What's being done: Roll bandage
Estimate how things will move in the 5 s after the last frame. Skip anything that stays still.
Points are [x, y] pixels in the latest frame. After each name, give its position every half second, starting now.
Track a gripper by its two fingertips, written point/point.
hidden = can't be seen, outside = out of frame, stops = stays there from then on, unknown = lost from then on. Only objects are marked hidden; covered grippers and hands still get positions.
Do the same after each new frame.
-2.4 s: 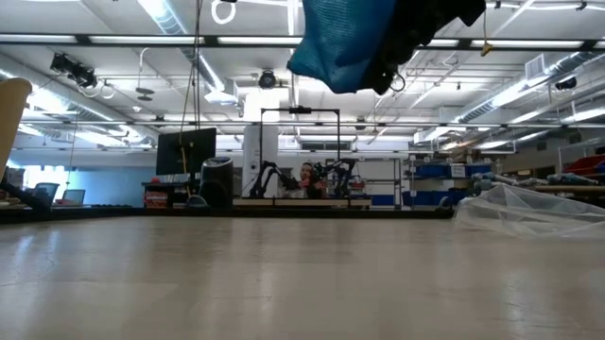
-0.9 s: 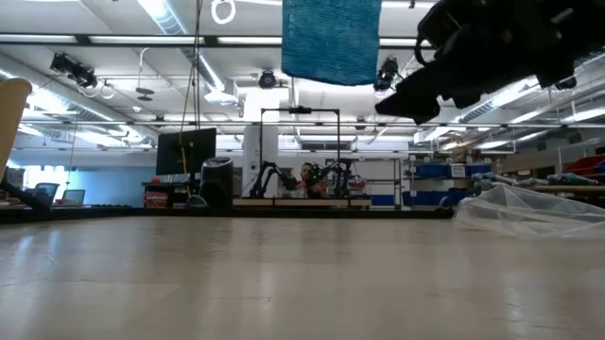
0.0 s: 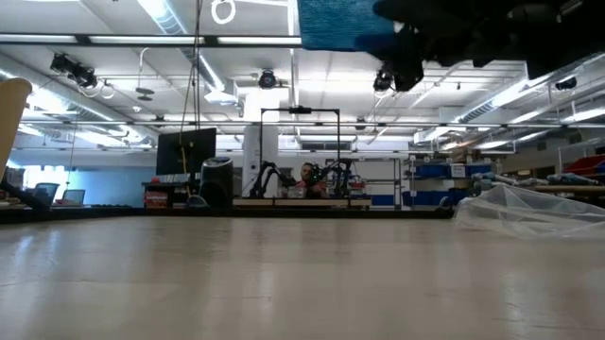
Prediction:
blue bandage: [347, 19] [348, 9] [331, 10] [308, 39] [335, 33] [347, 26] [348, 17] [351, 12] [356, 10] [358, 8] hidden
robot's left gripper: outside outside outside [274, 47]/[275, 47] [297, 51]/[297, 51] [310, 11]/[310, 11] outside outside outside outside outside
robot's right gripper: [374, 12]/[356, 41] [360, 21]/[359, 23] outside outside outside outside [323, 10]/[323, 19] [330, 5]/[328, 30] outside/[335, 5] [343, 34]/[340, 52] outside/[359, 20]

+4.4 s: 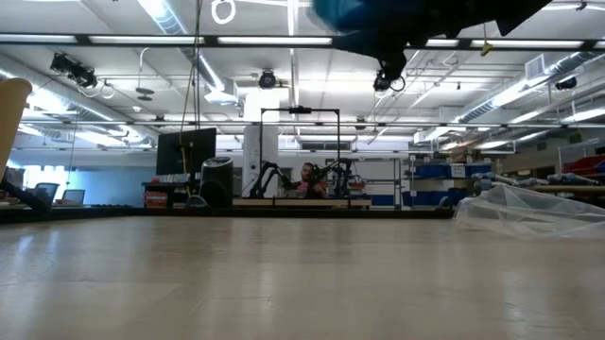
blue bandage: [358, 8] hidden [353, 33] [348, 33] [352, 32] [353, 32] [351, 33] [351, 34] [352, 24] [357, 13] [357, 12]
robot's left gripper: outside outside [322, 25]/[322, 27] [319, 26]/[319, 28] [322, 24]/[321, 26] [322, 25]/[322, 27] [319, 28]/[319, 30] [315, 33]/[314, 35] [316, 10]/[315, 12] outside outside
robot's right gripper: [340, 27]/[337, 45] [360, 11]/[351, 39] outside outside/[348, 13] [358, 0]/[348, 18] [354, 9]/[344, 26] [348, 9]/[348, 10] outside outside [346, 16]/[341, 26] outside/[345, 8]

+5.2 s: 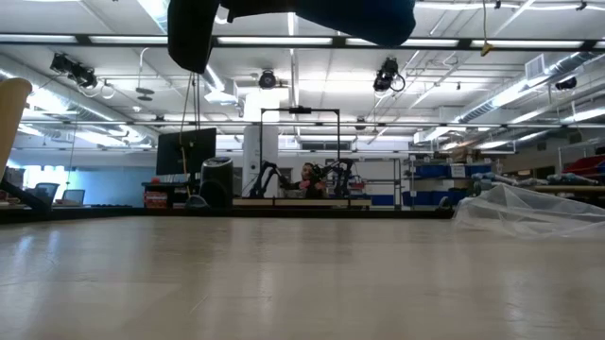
blue bandage: [357, 11] [357, 14] [358, 15] [356, 17] [357, 13] [362, 7] [365, 5] [362, 6] [360, 9] [350, 45] [330, 122]
robot's left gripper: outside outside/[320, 1] outside/[320, 2] [319, 4]/[318, 7] outside/[320, 1] outside outside outside outside/[329, 1] [318, 12]/[317, 15] [324, 106]/[325, 105]
robot's right gripper: outside outside outside outside outside outside outside/[351, 9] outside outside [339, 16]/[339, 17] [361, 24]/[361, 24]

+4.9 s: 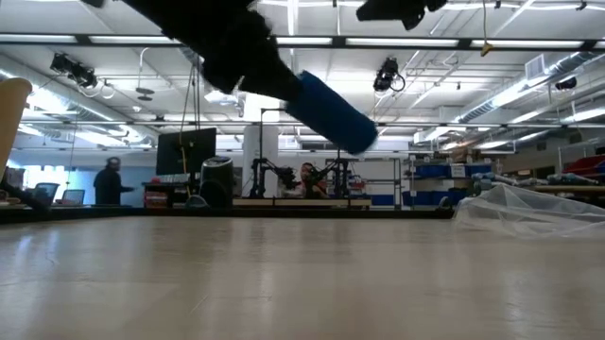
blue bandage: [331, 112] [328, 163] [338, 174] [353, 176] [363, 191] [372, 209] [374, 216] [369, 217] stops
robot's left gripper: [311, 99]/[312, 99] [316, 126]/[317, 124] [318, 170]/[318, 167] [318, 180]/[321, 167] [313, 200]/[319, 185] [308, 210]/[314, 206] [321, 155]/[325, 150] [342, 178]/[345, 181] [342, 195]/[344, 198] [344, 178]/[346, 180] [355, 125]/[357, 120]
robot's right gripper: [360, 15]/[360, 16] [374, 55]/[374, 56] [346, 147]/[346, 147] [339, 139]/[339, 139] [350, 142]/[350, 142] [352, 141]/[351, 141] [367, 190]/[367, 191] [358, 209]/[358, 209] [363, 174]/[362, 175] [413, 142]/[405, 153] [587, 187]/[589, 188]

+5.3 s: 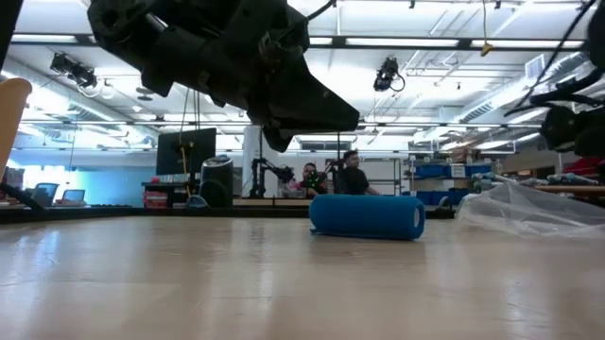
clear plastic bag: [534, 212] [544, 215] [544, 215] [543, 213] [524, 203] [447, 144] [427, 129] [425, 128] [423, 127] [419, 126] [417, 130]
robot's left gripper: [356, 126]/[357, 119] [365, 102]/[365, 94] [358, 114]/[359, 104] [357, 120]/[358, 109] [361, 109]/[362, 98] [376, 91]/[379, 72] [381, 68]/[387, 53] [382, 70]/[391, 56] [385, 70]/[393, 58] [387, 66]/[388, 65] [384, 74]/[384, 74]
robot's right gripper: outside [591, 224]/[591, 224] [563, 193]/[564, 194] [587, 233]/[590, 230] [548, 193]/[548, 193] [443, 79]/[443, 79] [433, 75]/[433, 75] [433, 75]/[432, 75] [432, 74]/[431, 74] [427, 72]/[427, 71] [423, 69]/[422, 66]

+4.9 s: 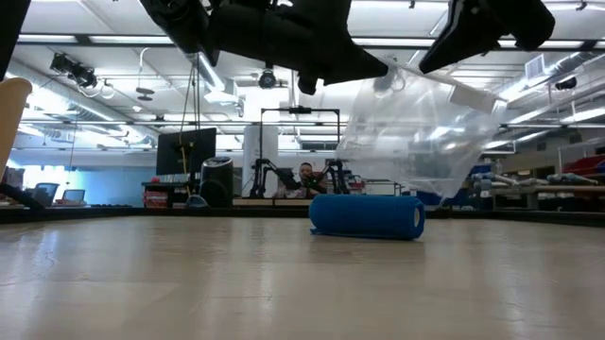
clear plastic bag: [421, 128] [404, 137] [387, 146] [376, 150] [382, 143] [378, 148] [369, 152] [378, 139] [388, 128] [396, 119] [398, 111]
robot's left gripper: [386, 70]/[386, 70] [379, 83]/[379, 83] [360, 109]/[360, 109] [358, 115]/[358, 115] [362, 102]/[362, 102] [368, 89]/[368, 89] [361, 94]/[361, 94] [362, 89]/[362, 89] [370, 67]/[370, 67] [375, 59]/[375, 58] [379, 55]/[379, 54]
robot's right gripper: [423, 68]/[422, 67] [418, 72]/[416, 69] [395, 75]/[395, 75] [376, 61]/[371, 65] [382, 63]/[375, 68] [384, 81]/[376, 85] [378, 80]/[376, 80] [378, 56]/[377, 57] [378, 55]/[379, 53] [386, 61]/[388, 56] [395, 54]/[395, 54]

